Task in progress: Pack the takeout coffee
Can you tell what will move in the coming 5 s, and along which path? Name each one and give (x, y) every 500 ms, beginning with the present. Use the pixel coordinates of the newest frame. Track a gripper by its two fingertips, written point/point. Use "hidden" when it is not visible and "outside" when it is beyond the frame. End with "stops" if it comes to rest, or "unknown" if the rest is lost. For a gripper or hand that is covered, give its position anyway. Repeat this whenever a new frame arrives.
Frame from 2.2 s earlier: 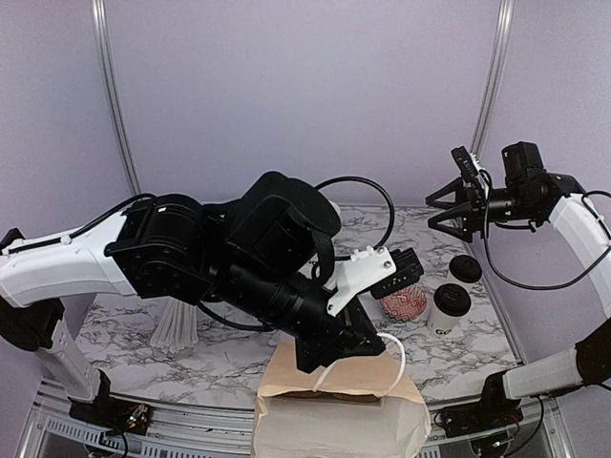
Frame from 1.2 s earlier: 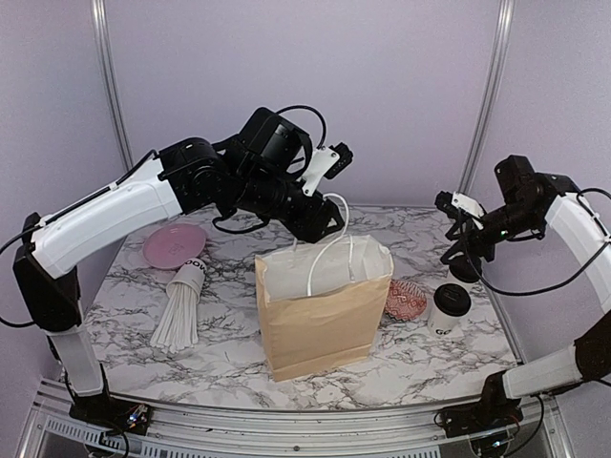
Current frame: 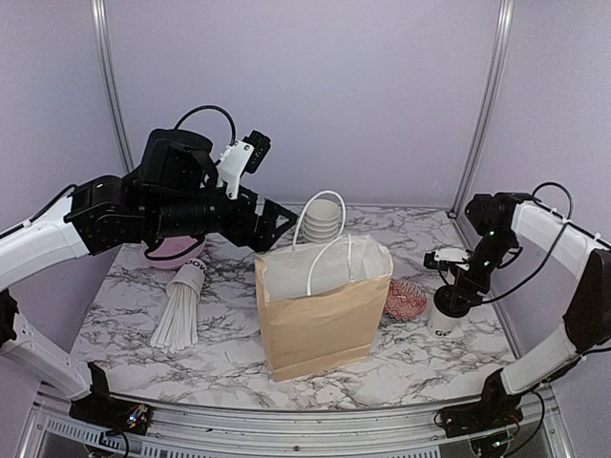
brown paper bag: (323, 305) (323, 305) (323, 305) (323, 305) (323, 305) (323, 305) (323, 305) (323, 306) (325, 308) (327, 310) (331, 318)
white coffee cup with black lid: (448, 309) (447, 310) (447, 312) (447, 300) (447, 250) (423, 215) (382, 222) (362, 248) (357, 267) (353, 286) (353, 302)
robot's left gripper: (257, 200)/(295, 219) (258, 201)/(295, 220) (258, 203)/(295, 221) (259, 205)/(296, 223) (271, 211)/(304, 228) (289, 220)/(312, 234) (309, 232)/(313, 234) (315, 238)/(315, 238) (319, 239)/(319, 239) (318, 231)/(322, 234) (288, 194)/(311, 205)
robot's right gripper: (453, 310)/(457, 288) (452, 310)/(455, 290) (451, 314)/(455, 290) (452, 313)/(456, 292) (461, 258)/(466, 231) (460, 206)/(460, 172) (406, 234)/(398, 201) (381, 254)/(374, 221) (360, 270)/(353, 239) (362, 298)/(352, 266) (376, 312)/(362, 277)

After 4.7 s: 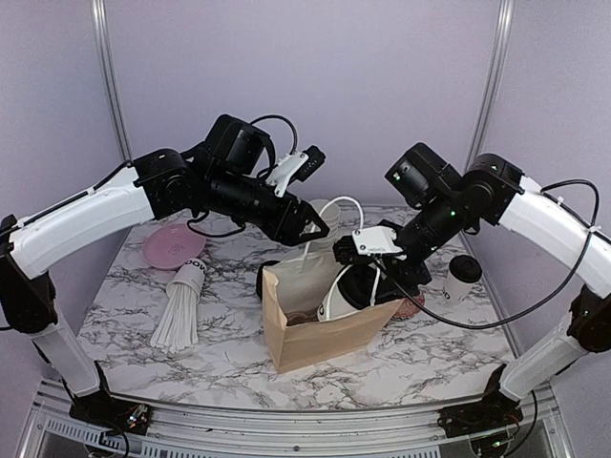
brown paper bag: (327, 311) (334, 324) (341, 337) (345, 345) (344, 344) (344, 343) (344, 343) (343, 343) (341, 343) (334, 343) (333, 345)
white coffee cup with black lid: (350, 295) (355, 308) (360, 321) (363, 329) hidden hidden hidden hidden hidden hidden hidden
brown cardboard cup carrier: (320, 325) (326, 329) (332, 332) (336, 334) hidden hidden hidden hidden hidden hidden hidden
robot's left gripper: (310, 221)/(326, 232) (270, 184)/(296, 192) (269, 194)/(295, 202) (275, 204)/(299, 212) (284, 216)/(306, 223) (285, 234)/(305, 240) (285, 242)/(304, 247) (292, 268)/(307, 271) (300, 288)/(312, 292) (301, 290)/(312, 294) (304, 293)/(314, 297)
robot's right gripper: (370, 303)/(358, 269) (379, 317)/(364, 281) (387, 339)/(370, 302) (391, 332)/(378, 296) (380, 333)/(369, 298) (375, 332)/(364, 298) (371, 333)/(360, 300) (368, 334)/(357, 301) (366, 336)/(354, 304) (358, 334)/(347, 302) (355, 336)/(343, 304)

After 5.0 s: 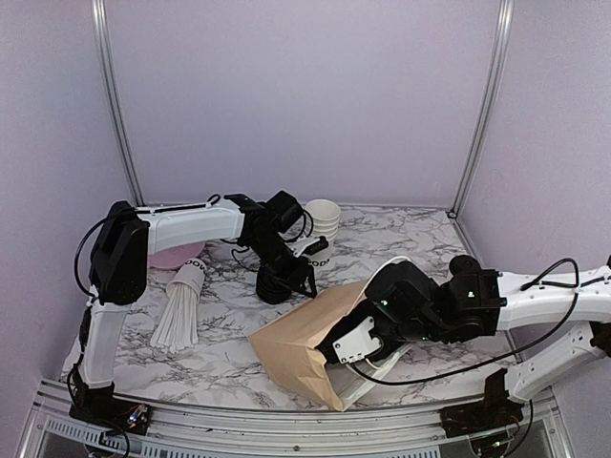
brown paper bag: (333, 345) (336, 350) (339, 353) (330, 346) (320, 336) (313, 324) (305, 320) (305, 313) (305, 314) (305, 316) (306, 309)
robot's left gripper: (304, 293)/(314, 297) (311, 304)/(319, 308) (315, 317)/(324, 322) (289, 279)/(303, 287) (258, 250)/(273, 258) (248, 249)/(265, 257) (241, 245)/(258, 253) (235, 242)/(252, 250) (230, 218)/(247, 227) (264, 215)/(281, 228) (307, 217)/(307, 217)
robot's right gripper: (355, 336)/(343, 305) (358, 340)/(342, 310) (358, 352)/(339, 322) (352, 354)/(333, 324) (346, 349)/(326, 322) (340, 340)/(324, 315) (330, 339)/(318, 311) (328, 330)/(318, 301) (329, 319)/(315, 285) (333, 292)/(317, 255) (387, 228)/(379, 187)

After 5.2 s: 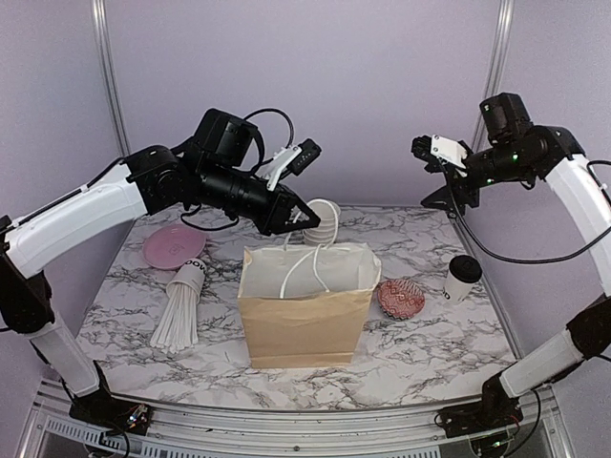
brown paper bag: (306, 304) (314, 345) (320, 372) (324, 378) (303, 318) (298, 308) (294, 295) stops
white coffee cup with black lid: hidden (331, 340) (333, 350) (334, 356) hidden hidden hidden hidden hidden hidden hidden
white coffee cup with black lid: (461, 279) (461, 279) (461, 279) (461, 279) (461, 279) (461, 279) (461, 279) (461, 279) (463, 272) (461, 260) (411, 327)
brown cardboard cup carrier: hidden (300, 346) (301, 356) (303, 365) hidden hidden hidden hidden hidden hidden hidden
robot's left gripper: (318, 224)/(318, 224) (334, 327)/(334, 327) (343, 351)/(343, 351) (344, 301)/(344, 301) (303, 221)/(303, 221) (301, 209)/(301, 209) (297, 196)/(297, 196) (290, 195)/(303, 204) (268, 186)/(286, 198) (248, 173)/(272, 184) (214, 173)/(241, 185)
robot's right gripper: (422, 204)/(425, 171) (416, 217)/(424, 189) (415, 224)/(423, 196) (417, 226)/(425, 198) (441, 232)/(459, 210) (460, 245)/(480, 226) (460, 261)/(480, 244) (459, 275)/(476, 261) (461, 273)/(475, 263) (466, 251)/(478, 233) (432, 327)/(424, 297)

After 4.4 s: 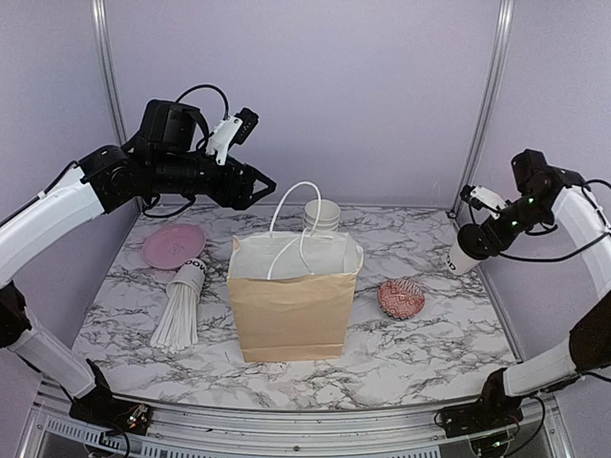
white coffee cup with black lid: (468, 250) (418, 318) (369, 376) (339, 374) (328, 371) (328, 370) (328, 370) (328, 370) (328, 370) (327, 361) (306, 279)
robot's left gripper: (250, 174)/(273, 186) (219, 171)/(247, 183) (193, 183)/(219, 192) (204, 209)/(230, 228) (299, 247)/(320, 295) (333, 325)/(341, 377) (328, 334)/(336, 381) (325, 338)/(334, 375) (325, 345)/(332, 380) (329, 349)/(336, 381) (298, 259)/(305, 305)
robot's right gripper: (471, 248)/(484, 233) (437, 319)/(432, 289) (380, 386)/(359, 357) (339, 380)/(323, 348) (389, 339)/(367, 291) (415, 303)/(423, 267) (406, 300)/(415, 266) (405, 301)/(414, 268) (404, 305)/(413, 272) (405, 273)/(412, 240) (343, 214)/(344, 189)

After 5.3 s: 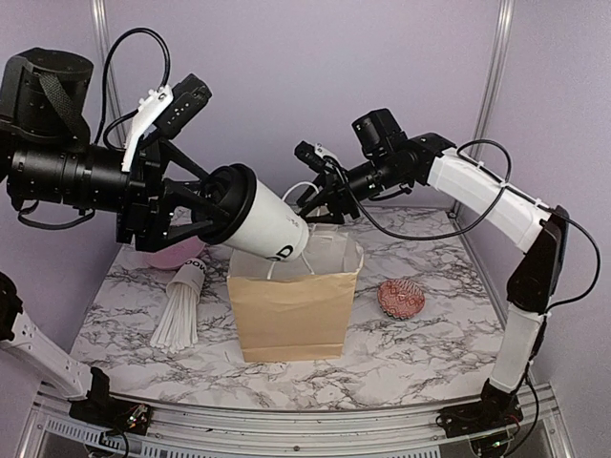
brown paper bag: (294, 295) (316, 289) (334, 289) (339, 306) (346, 313) (352, 312) (355, 310) (356, 314) (354, 323) (350, 334) (346, 340)
white coffee cup with black lid: hidden hidden (367, 287) (365, 317) (370, 331) (376, 326) (375, 322) (373, 321) (370, 326) (367, 336) (366, 343)
white coffee cup with black lid: (254, 215) (265, 245) (277, 267) (292, 259) (298, 250) (305, 266) (307, 271) (312, 280) (320, 301) (320, 324) hidden
brown cardboard cup carrier: hidden hidden (342, 286) (344, 309) (347, 321) (351, 319) (351, 317) (351, 317) (349, 324) (345, 335) (343, 343)
robot's left gripper: (212, 185)/(227, 219) (211, 207)/(234, 237) (250, 245)/(271, 277) (275, 238)/(295, 279) (264, 218)/(286, 258) (288, 243)/(308, 285) (292, 246)/(311, 287) (297, 246)/(316, 287) (315, 270)/(327, 314) (314, 292)/(322, 335) (308, 301)/(314, 342)
robot's right gripper: (299, 219)/(300, 206) (320, 210)/(320, 210) (341, 239)/(341, 239) (351, 242)/(351, 242) (362, 258)/(361, 257) (364, 260)/(360, 253) (377, 274)/(374, 247) (375, 266)/(375, 265) (376, 281)/(375, 279) (366, 295)/(365, 293) (378, 306)/(361, 280)

